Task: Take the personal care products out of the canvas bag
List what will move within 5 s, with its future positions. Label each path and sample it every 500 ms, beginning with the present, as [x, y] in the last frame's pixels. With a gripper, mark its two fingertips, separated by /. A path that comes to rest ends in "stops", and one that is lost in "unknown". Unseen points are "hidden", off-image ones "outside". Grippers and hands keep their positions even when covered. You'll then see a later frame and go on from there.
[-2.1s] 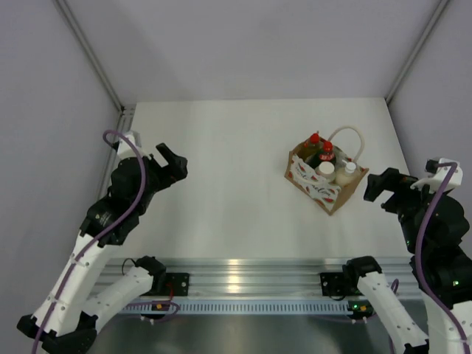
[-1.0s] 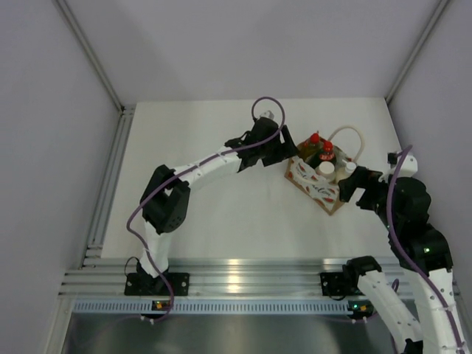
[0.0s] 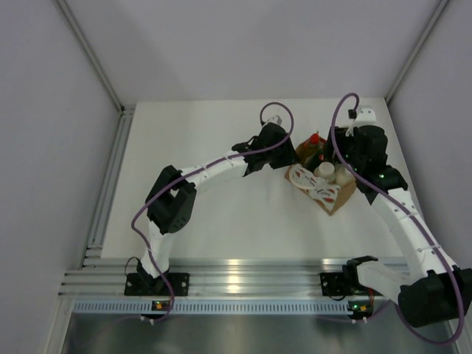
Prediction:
dark green bottle with red cap: [319, 160] [319, 160] [319, 160] [319, 160] [319, 159] [320, 158] [323, 155] [327, 153] [331, 151] [321, 171] [308, 190]
robot's right gripper: [325, 144]/[343, 144] [322, 144]/[336, 144] [320, 148]/[330, 148] [322, 145]/[328, 145] [321, 145]/[328, 145] [323, 145]/[329, 145] [326, 138]/[332, 138] [332, 124]/[339, 123] [336, 116]/[344, 115] [330, 130]/[336, 128] [307, 163]/[312, 160]

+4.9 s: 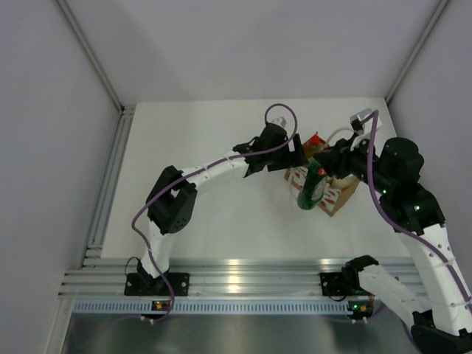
dark green bottle with red cap: [313, 185] [291, 206] [281, 214] stops
robot's right gripper: [314, 153]/[320, 150] [289, 180]/[294, 176] [274, 201]/[278, 196] [270, 199]/[281, 185] [289, 169]/[307, 157] [343, 138]/[360, 143] [344, 157]/[358, 161] [339, 163]/[354, 166] [340, 172]/[353, 174] [342, 170]/[349, 171] [342, 171]/[349, 172]

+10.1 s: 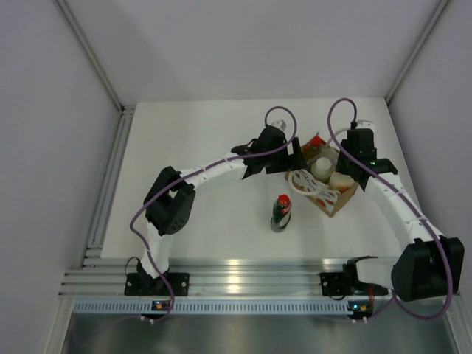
cream pump bottle: [343, 178] [344, 176] [345, 175] [346, 174] [348, 170] [352, 165] [361, 166] [370, 187] [364, 209] [357, 220] [355, 225]
robot's right gripper: [341, 165]/[347, 166] [343, 161]/[349, 162] [342, 161]/[348, 162] [344, 156]/[350, 156] [347, 150]/[353, 151] [352, 141]/[358, 142] [362, 134]/[369, 135] [376, 157]/[383, 159] [370, 188]/[376, 191] [364, 202]/[369, 204] [360, 194]/[373, 201]

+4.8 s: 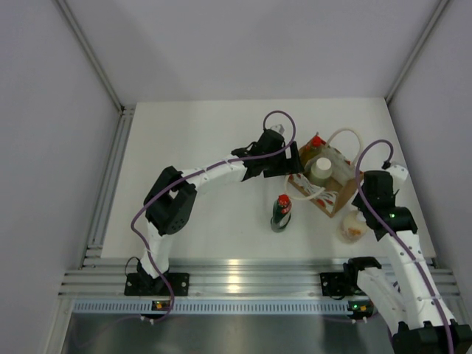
pale green bottle with white cap: [320, 172] [320, 172] [320, 172] [320, 172] [320, 172] [320, 171] [321, 167] [326, 159] [325, 147] [288, 152] [246, 169]
robot's left gripper: [282, 174]/[303, 171] [282, 174]/[303, 170] [281, 173]/[303, 170] [281, 171]/[303, 168] [282, 171]/[304, 168] [282, 168]/[304, 165] [282, 168]/[303, 165] [279, 158]/[302, 155] [241, 146]/[266, 141] [184, 161]/[213, 155] [141, 186]/[171, 179]
robot's right gripper: [362, 198]/[371, 202] [358, 189]/[374, 197] [333, 160]/[356, 164] [312, 171]/[335, 170] [310, 167]/[333, 167] [311, 169]/[328, 169] [314, 166]/[331, 166] [319, 153]/[337, 153] [321, 134]/[341, 133] [279, 133]/[297, 127] [231, 164]/[246, 154]

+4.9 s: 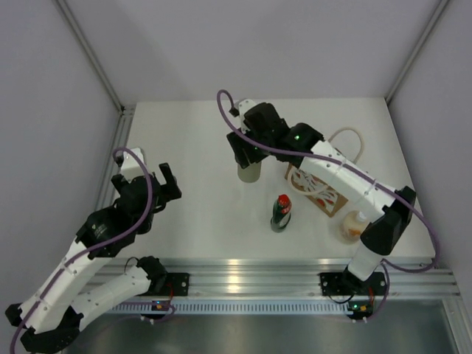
pale green bottle with white cap: [249, 166] [227, 191] [217, 200] stops
robot's left gripper: [144, 185]/[174, 178] [139, 188]/[169, 179] [140, 188]/[170, 179] [146, 188]/[176, 180] [174, 184]/[202, 182] [211, 173]/[237, 172] [211, 171]/[238, 172] [200, 178]/[227, 180] [196, 181]/[223, 183] stops
robot's right gripper: [236, 159]/[252, 150] [209, 194]/[220, 181] [205, 202]/[215, 189] [204, 192]/[218, 172] [270, 146]/[294, 138] [310, 142]/[336, 145] [309, 143]/[327, 148] [308, 145]/[323, 150] [306, 150]/[321, 154] [307, 148]/[321, 150] [309, 146]/[320, 148]

